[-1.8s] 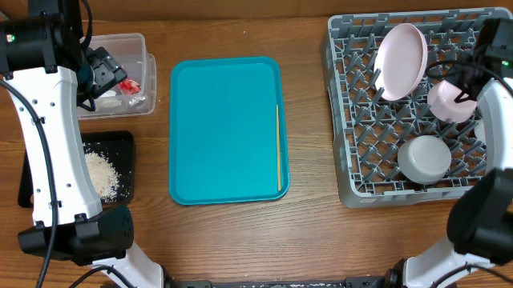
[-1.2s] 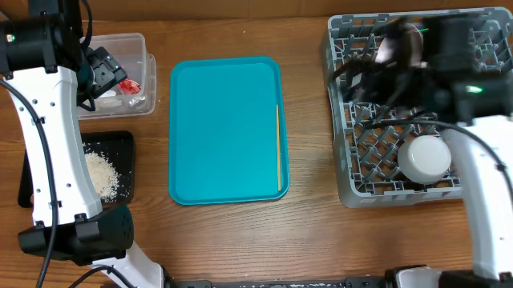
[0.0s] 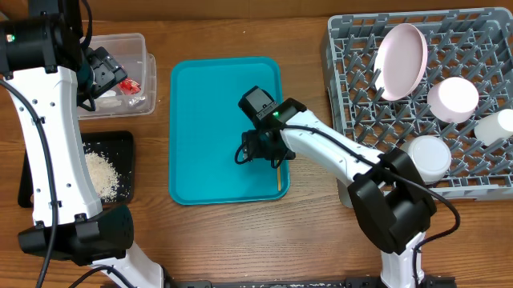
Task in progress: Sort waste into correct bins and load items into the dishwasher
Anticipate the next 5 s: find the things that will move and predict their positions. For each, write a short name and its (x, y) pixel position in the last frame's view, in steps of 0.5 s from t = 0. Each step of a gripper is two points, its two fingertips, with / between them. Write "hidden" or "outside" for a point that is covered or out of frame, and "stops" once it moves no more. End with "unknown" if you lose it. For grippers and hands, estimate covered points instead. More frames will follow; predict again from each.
wooden chopstick: (278, 147) (278, 148) (277, 148) (277, 151) (287, 104) (324, 77) (354, 74) hidden hidden hidden hidden
robot's right gripper: (251, 154)/(278, 152) (257, 156)/(284, 154) (263, 156)/(282, 156) (277, 160)/(278, 160) (283, 112)/(283, 112) (370, 62)/(370, 62) (356, 83)/(360, 83) (350, 91)/(372, 95) (378, 102)/(407, 109) (375, 177)/(425, 186) (376, 193)/(425, 203)

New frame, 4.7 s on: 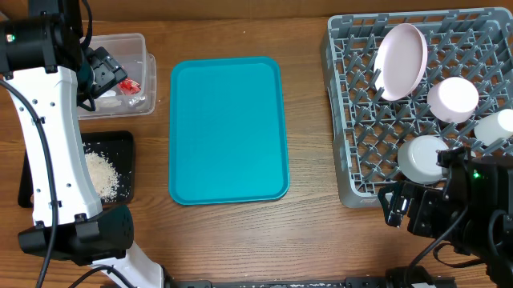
robot's left gripper: (71, 113)/(112, 82) (70, 113)/(112, 82) (71, 113)/(112, 82) (71, 113)/(112, 82) (71, 113)/(112, 82) (71, 113)/(112, 82) (71, 113)/(112, 82) (71, 113)/(112, 82) (95, 113)/(137, 86) (141, 129)/(186, 119) (151, 154)/(194, 157)
robot's right gripper: (375, 194)/(423, 203) (374, 175)/(422, 184) (368, 167)/(414, 162) (362, 165)/(406, 158) (378, 160)/(422, 161) (384, 160)/(428, 164) stops

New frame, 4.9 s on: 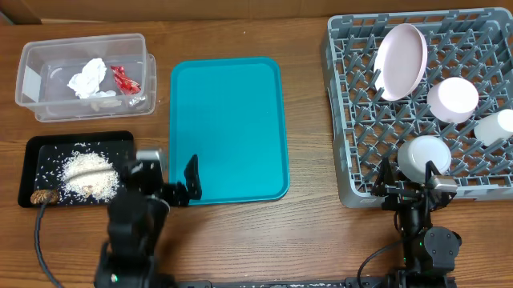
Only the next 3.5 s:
robot's left gripper: (152, 155)/(195, 156) (145, 165)/(186, 164) (133, 172)/(175, 168) stops

